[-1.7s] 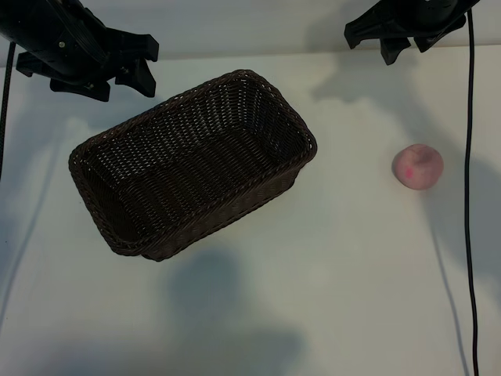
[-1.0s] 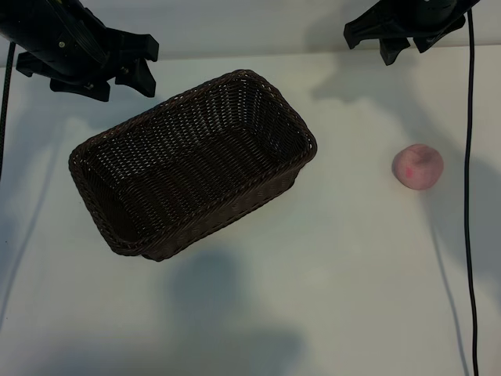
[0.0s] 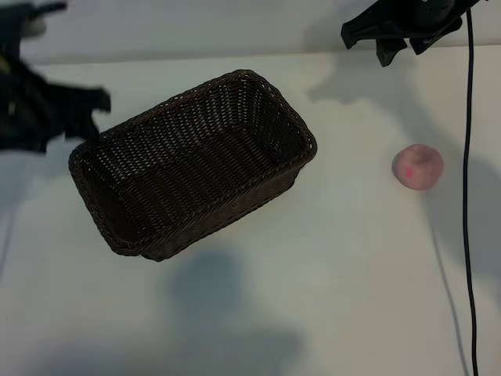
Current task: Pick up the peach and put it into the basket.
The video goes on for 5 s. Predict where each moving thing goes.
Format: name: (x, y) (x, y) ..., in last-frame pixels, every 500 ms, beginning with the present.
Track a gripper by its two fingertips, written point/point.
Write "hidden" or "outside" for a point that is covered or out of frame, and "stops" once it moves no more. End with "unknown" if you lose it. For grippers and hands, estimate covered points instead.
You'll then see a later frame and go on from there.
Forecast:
dark brown wicker basket: (193, 164) (193, 164) (194, 164) (200, 157) (215, 139) (229, 121) (257, 137) (270, 147) stops
robot's left gripper: (47, 152)/(91, 144) (69, 203)/(107, 186) (98, 226)/(131, 209) (117, 216)/(122, 213) (123, 189)/(128, 186) (130, 144)/(136, 142) (169, 147)/(174, 146) (183, 160)/(188, 158) (168, 158)/(203, 148) (120, 96)/(161, 89) (114, 80)/(155, 73)
robot's right gripper: (382, 60)/(412, 49) (382, 60)/(412, 50) (381, 60)/(411, 50) (377, 61)/(407, 52) (377, 61)/(407, 52) (377, 61)/(407, 52) (377, 61)/(407, 52) (378, 61)/(407, 52) (378, 61)/(407, 52) (377, 62)/(407, 52) (376, 62)/(403, 54)

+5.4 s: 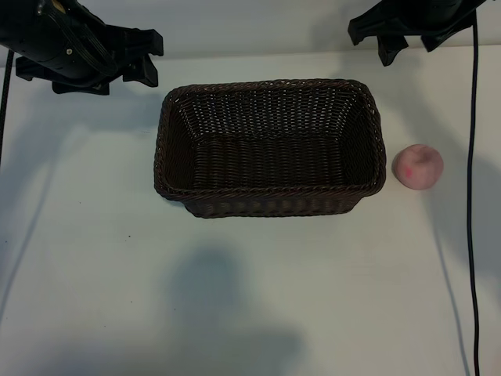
pink peach: (418, 167) (418, 168) (418, 170) (418, 170) (418, 165) (428, 111) (396, 96) (363, 111) (330, 135) (303, 157) (299, 174)
robot's right gripper: (385, 59)/(422, 47) (417, 94)/(456, 85) (409, 152)/(444, 148) (410, 172)/(428, 171) (421, 165)/(424, 165) (433, 106)/(436, 106) (418, 83)/(420, 82) (319, 104)/(322, 103) (303, 144)/(306, 143) (296, 153)/(312, 147) (292, 135)/(322, 122)

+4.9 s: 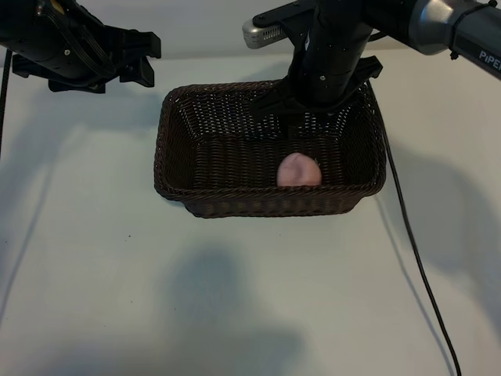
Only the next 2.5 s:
robot's right gripper: (286, 135)/(317, 122) (352, 90)/(385, 78) (387, 73)/(421, 64) stops

